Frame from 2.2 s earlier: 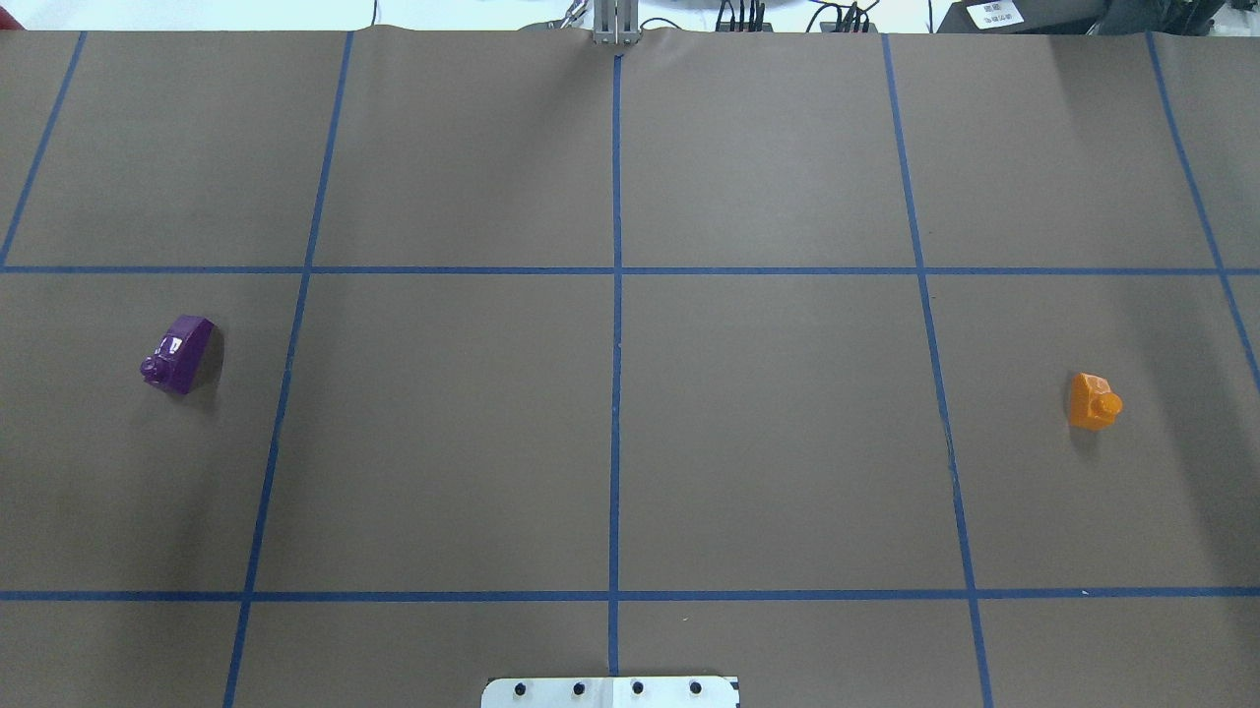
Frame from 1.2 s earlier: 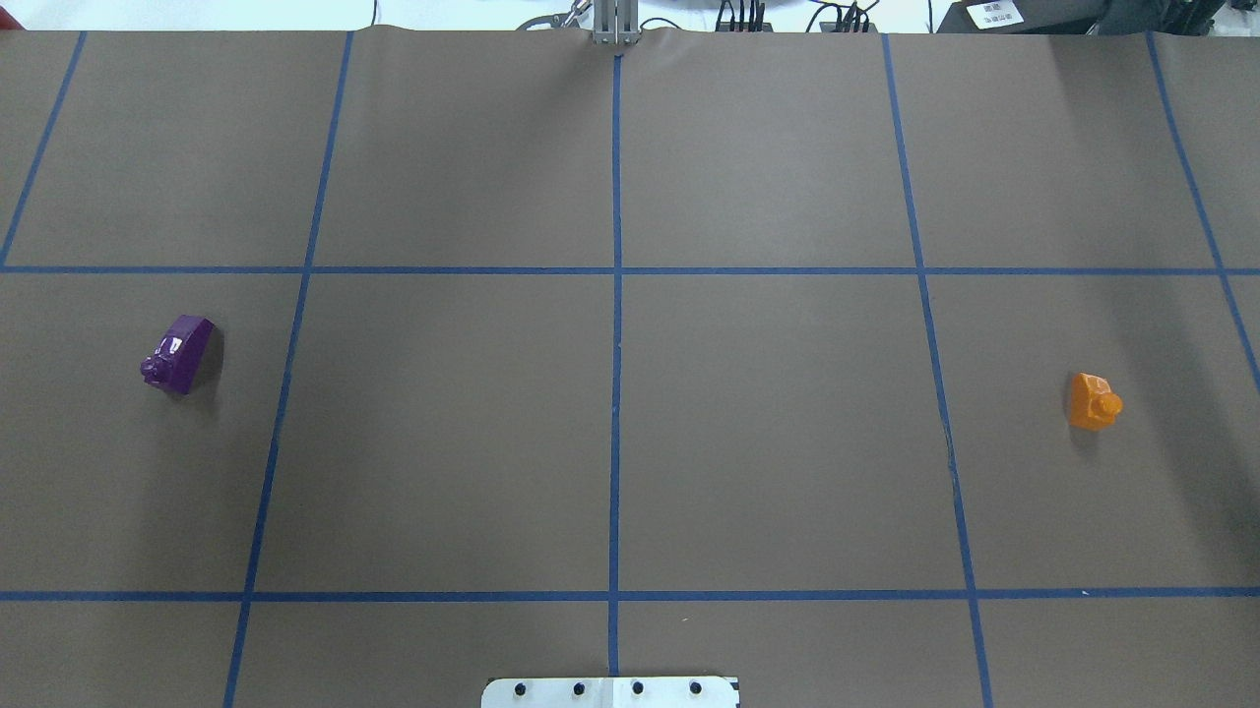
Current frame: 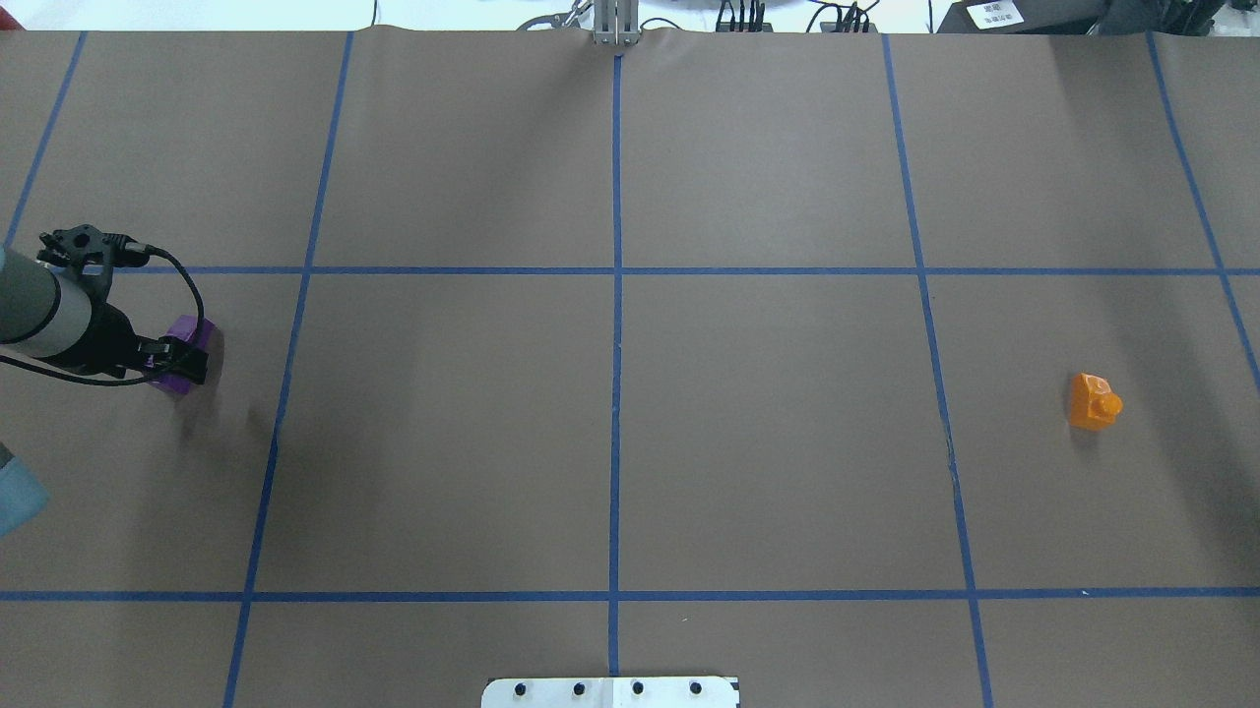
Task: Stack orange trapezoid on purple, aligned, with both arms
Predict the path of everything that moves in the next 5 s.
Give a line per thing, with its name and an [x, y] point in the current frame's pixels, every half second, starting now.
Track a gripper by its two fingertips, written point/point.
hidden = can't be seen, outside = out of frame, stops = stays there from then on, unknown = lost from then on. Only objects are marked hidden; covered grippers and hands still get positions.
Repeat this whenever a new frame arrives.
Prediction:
purple trapezoid block: [183, 354] [187, 351] [192, 347] [305, 341] [468, 335] [589, 332] [615, 332] [617, 325] stops
robot's left gripper: [126, 367]/[200, 373] [143, 374]/[208, 381] [174, 370]/[200, 373] [223, 337]/[251, 339] [421, 332]/[451, 332] [584, 352]/[613, 351] [605, 351]/[632, 351] [604, 347]/[630, 347] [590, 319]/[614, 328] [587, 321]/[610, 334] [590, 328]/[612, 342]
robot's right gripper: outside outside outside outside [1244, 233]/outside [1141, 250]/[1215, 256] [1105, 259]/[1178, 267] [1093, 263]/[1167, 273] stops

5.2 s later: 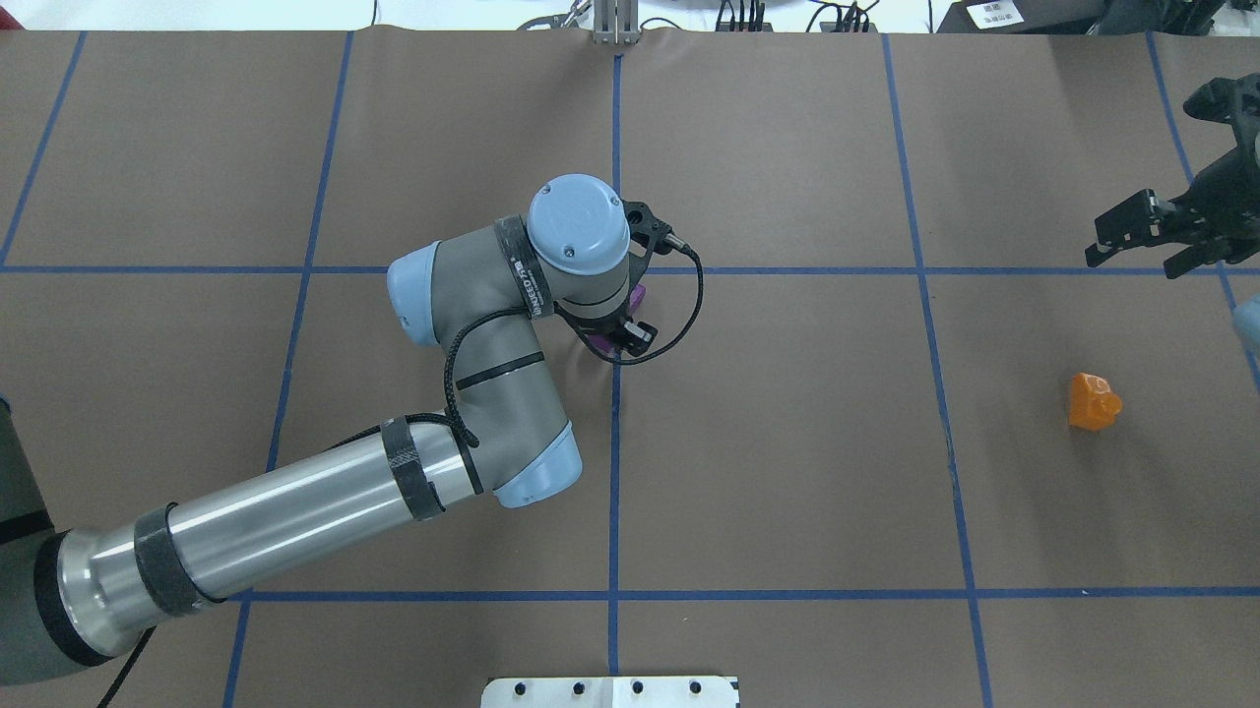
orange trapezoid block: [1095, 401] [1095, 401] [1095, 401] [1095, 401] [1095, 402] [1095, 406] [1095, 407] [1094, 408] [1073, 369] [963, 289] [806, 238]
robot's left gripper: [587, 325]/[616, 342] [563, 278]/[626, 308] [533, 221]/[599, 247] [525, 217]/[592, 242] [507, 219]/[573, 244] [497, 222]/[564, 247] [497, 221]/[563, 247] [498, 222]/[564, 248] [470, 213]/[539, 239] [310, 179]/[380, 211] [86, 148]/[156, 191]
robot's right gripper: [1090, 262]/[1163, 272] [1082, 273]/[1156, 282] [1056, 315]/[1133, 328] [1086, 361]/[1164, 380] [1059, 390]/[1136, 407] [1061, 397]/[1137, 414] [1070, 405]/[1122, 416] [1069, 407]/[1113, 417] [1059, 371]/[1087, 378] [951, 263]/[981, 272] [780, 238]/[809, 249]

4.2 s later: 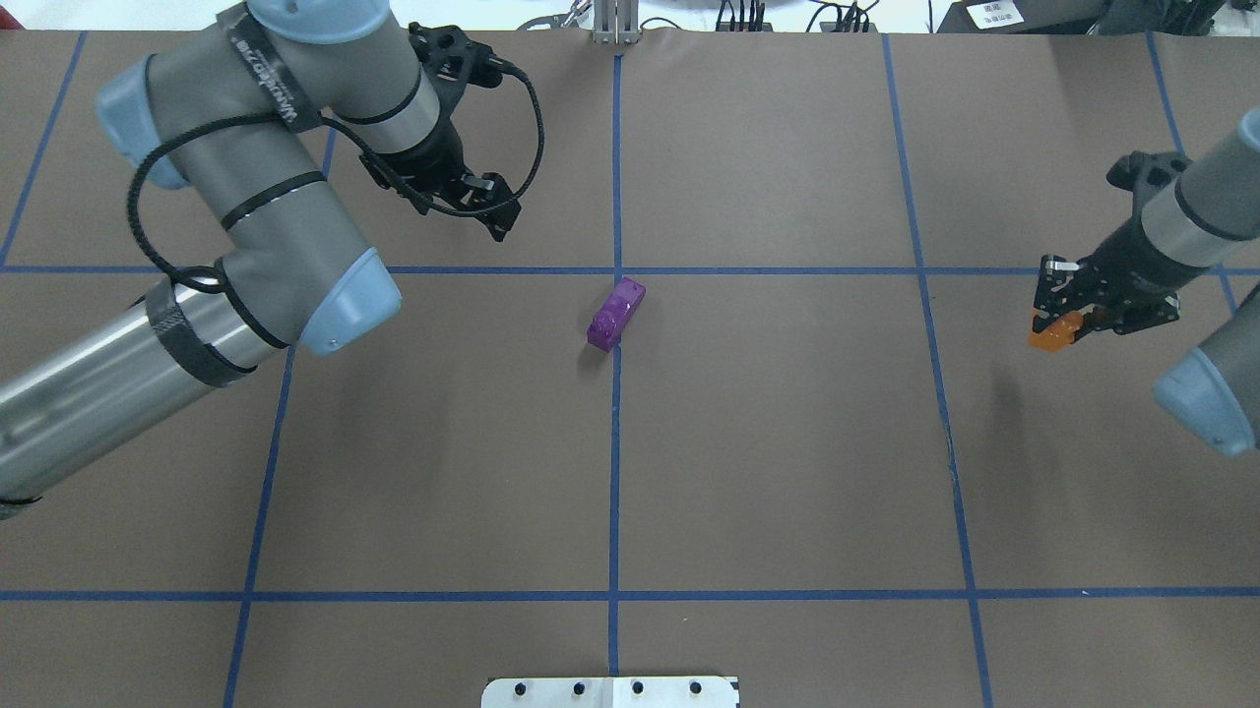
orange trapezoid block: [1057, 328] [902, 264] [743, 242] [616, 250] [584, 258] [589, 269] [595, 281] [597, 288] [599, 291] stops
robot's left gripper: [424, 207]/[493, 232] [221, 158]/[292, 196] [33, 150]/[102, 196] outside/[63, 208] stops
robot's right gripper: [1032, 325]/[1060, 334] [890, 251]/[920, 259] [713, 239]/[741, 251] [595, 260]/[619, 275] [577, 279]/[599, 294] [587, 290]/[608, 305] [593, 295]/[614, 310] stops

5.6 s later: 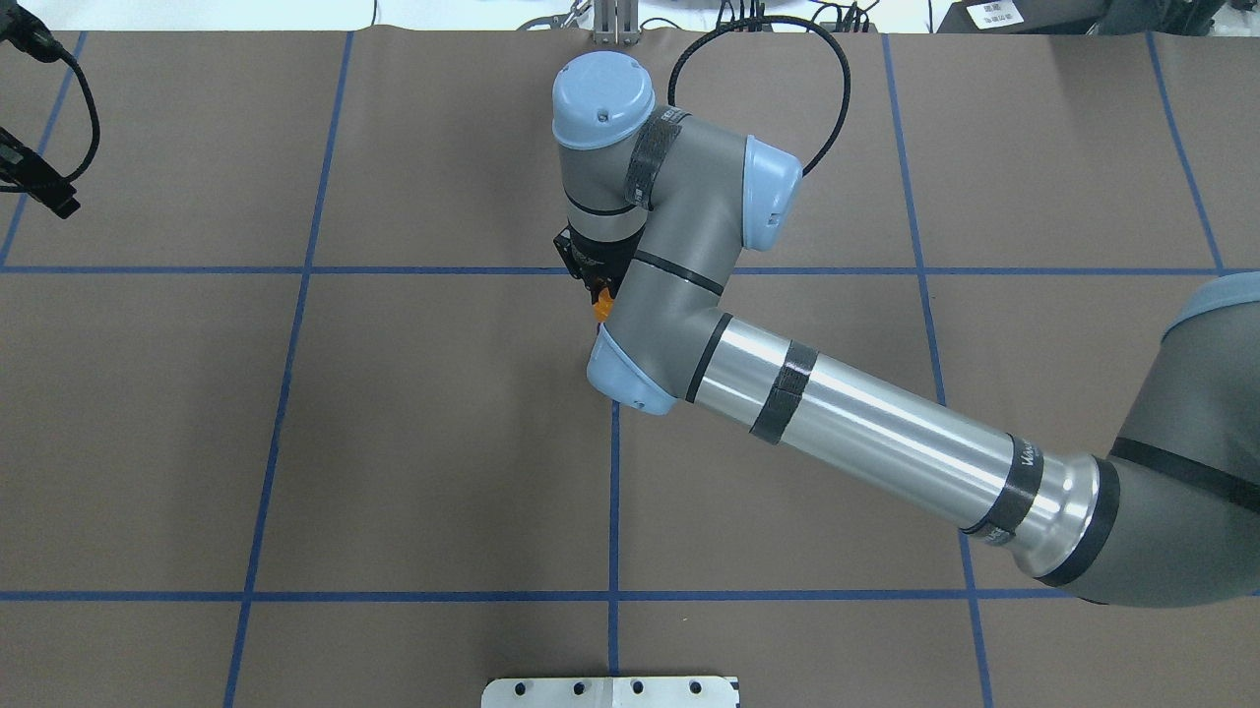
robot's left gripper: [0, 161]/[67, 208] [1, 160]/[68, 207] [2, 159]/[69, 206] [3, 158]/[70, 205] outside/[6, 186] outside outside outside outside outside outside
robot's right gripper: [602, 306]/[623, 321] [603, 306]/[624, 320] [599, 301]/[633, 323] [586, 259]/[647, 301] [752, 218]/[832, 255] [1114, 217]/[1204, 222] outside outside outside outside outside

